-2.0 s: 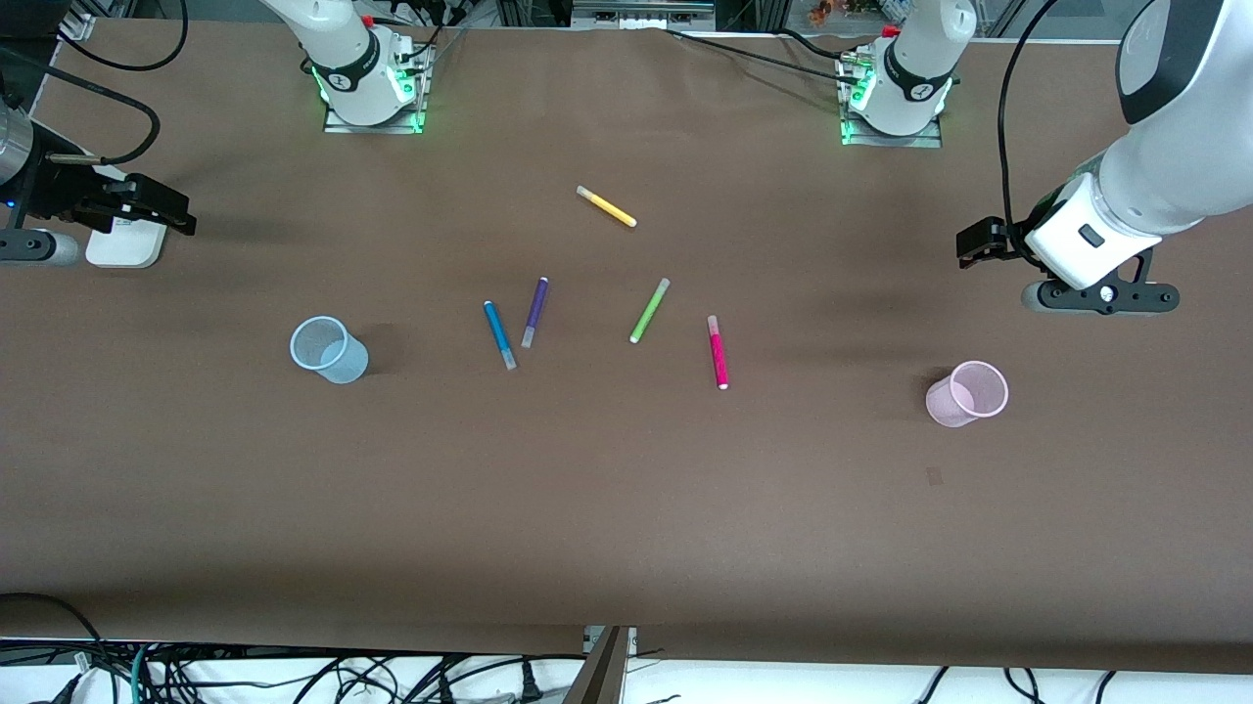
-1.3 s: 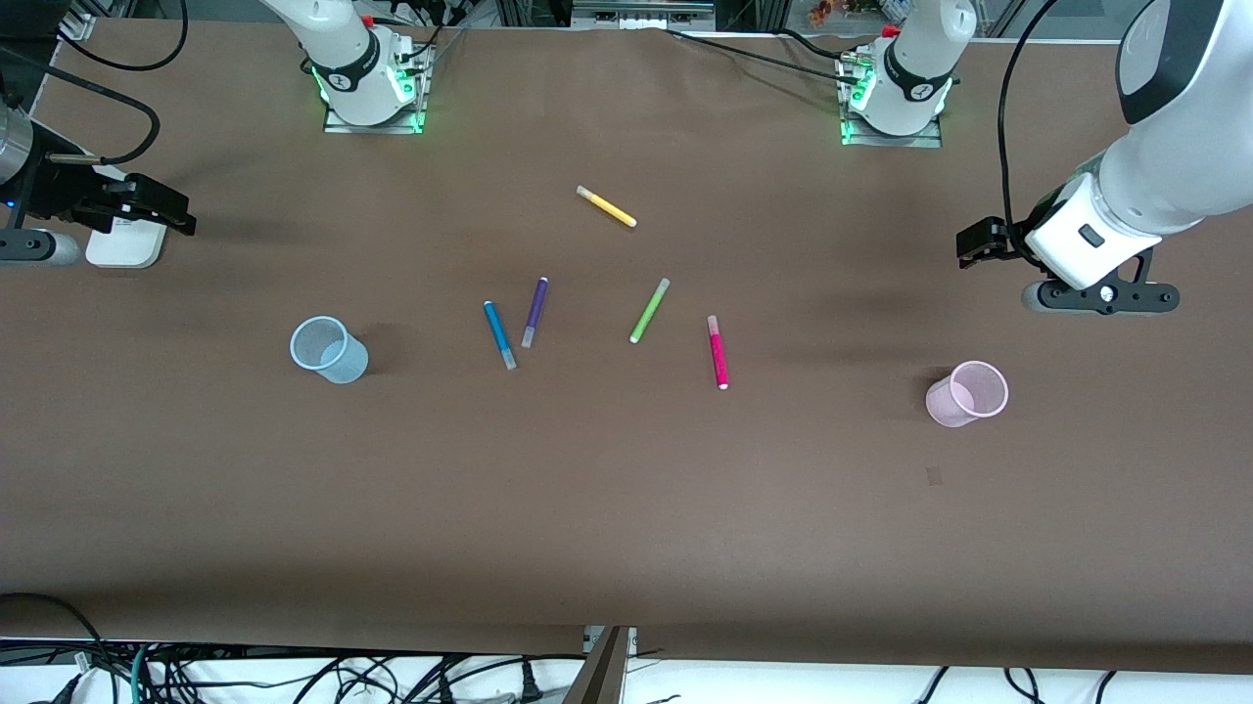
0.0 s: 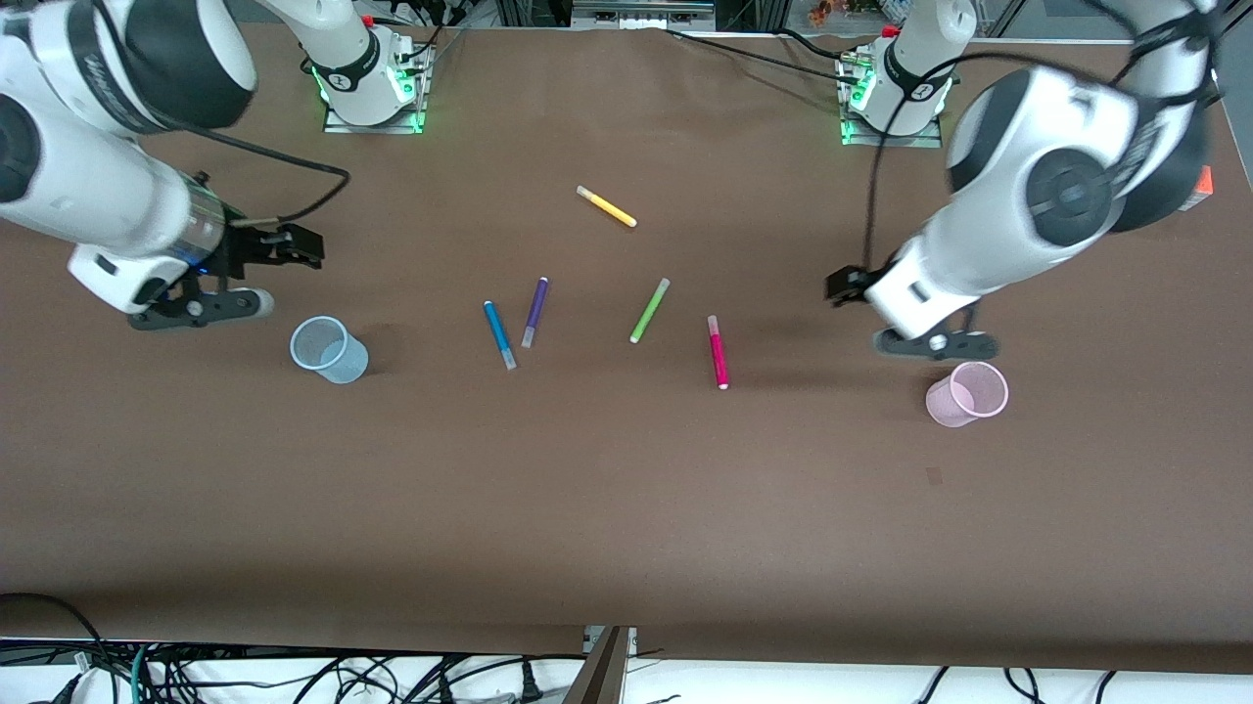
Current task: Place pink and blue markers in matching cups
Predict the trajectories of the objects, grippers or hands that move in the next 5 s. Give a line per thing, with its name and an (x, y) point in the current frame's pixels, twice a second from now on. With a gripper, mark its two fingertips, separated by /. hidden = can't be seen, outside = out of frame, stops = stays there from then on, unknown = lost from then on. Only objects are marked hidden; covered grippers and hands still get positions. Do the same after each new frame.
pink marker: (717, 352) (717, 352) (717, 352) hidden hidden hidden (812, 340) (858, 342) (922, 347) (956, 354) (975, 360)
blue marker: (499, 334) (499, 334) (499, 334) (499, 334) (499, 334) hidden hidden hidden hidden hidden (351, 349)
robot's left gripper: (835, 301)/(900, 306) (729, 351)/(785, 351) (712, 365)/(764, 366) (703, 359)/(750, 357) (703, 352)/(740, 348) (720, 354)/(730, 353) (766, 354)/(776, 352) (851, 346)/(862, 341) (943, 345)/(948, 338) (986, 357)/(988, 349) (969, 359)/(970, 352)
robot's right gripper: (244, 272)/(315, 263) (359, 342)/(420, 326) (425, 374)/(478, 357) (450, 371)/(500, 353) (469, 368)/(516, 349) (469, 365)/(514, 346) (487, 360)/(498, 355) (489, 371)/(498, 366) (444, 379)/(453, 373) (397, 360)/(405, 351) (356, 352)/(359, 341)

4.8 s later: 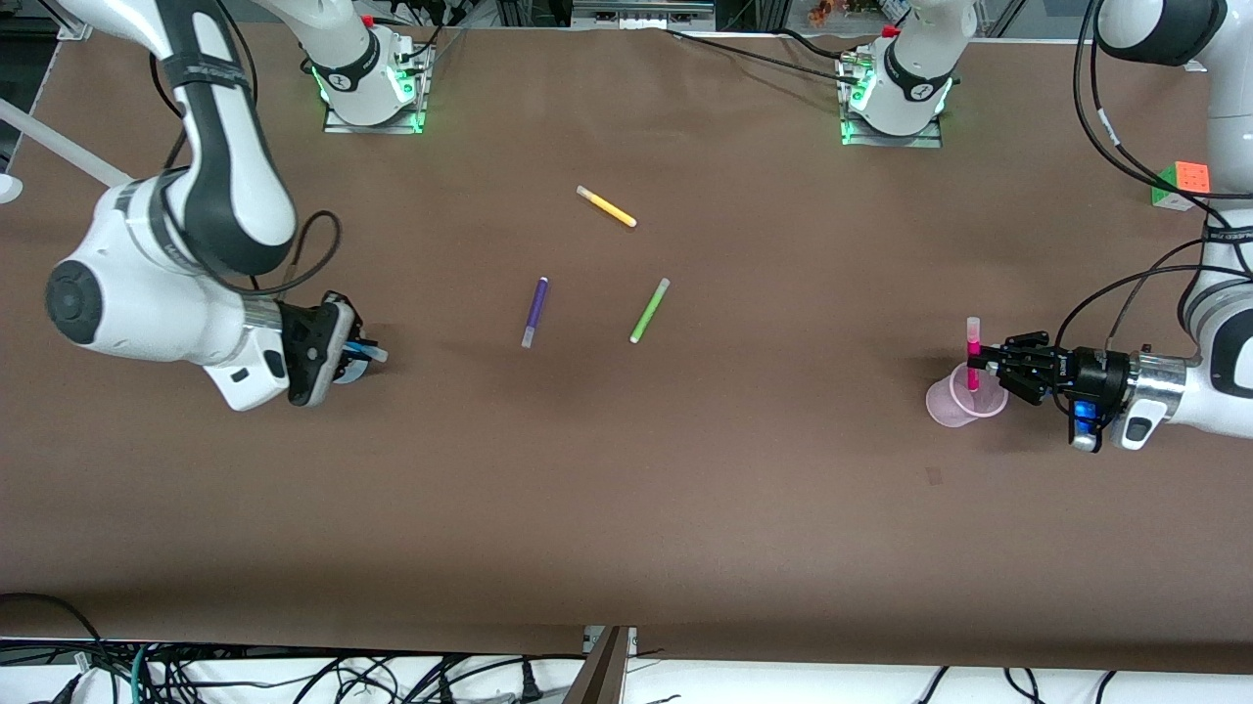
pink marker: (973, 358) (978, 365) (979, 371) (973, 380) (968, 389) stops
blue marker: (360, 352) (328, 343) (321, 342) (321, 343) (321, 344) (329, 356) stops
robot's left gripper: (970, 358)/(971, 351) (977, 365)/(976, 358) (977, 375)/(976, 368) (979, 383)/(976, 362) (997, 395)/(990, 359) (1043, 370)/(1045, 333) (1027, 276)/(1071, 252) (948, 256)/(1023, 241) (943, 274)/(1019, 263) (945, 275)/(1021, 263) (953, 265)/(1031, 262)
robot's right gripper: (365, 356)/(369, 345) (346, 350)/(347, 338) (335, 342)/(335, 331) (341, 336)/(341, 326) (332, 336)/(332, 319) (309, 365)/(317, 310) (272, 371)/(304, 329) (251, 326)/(306, 312) (212, 280)/(281, 274) (106, 223)/(183, 225) (102, 216)/(182, 218)

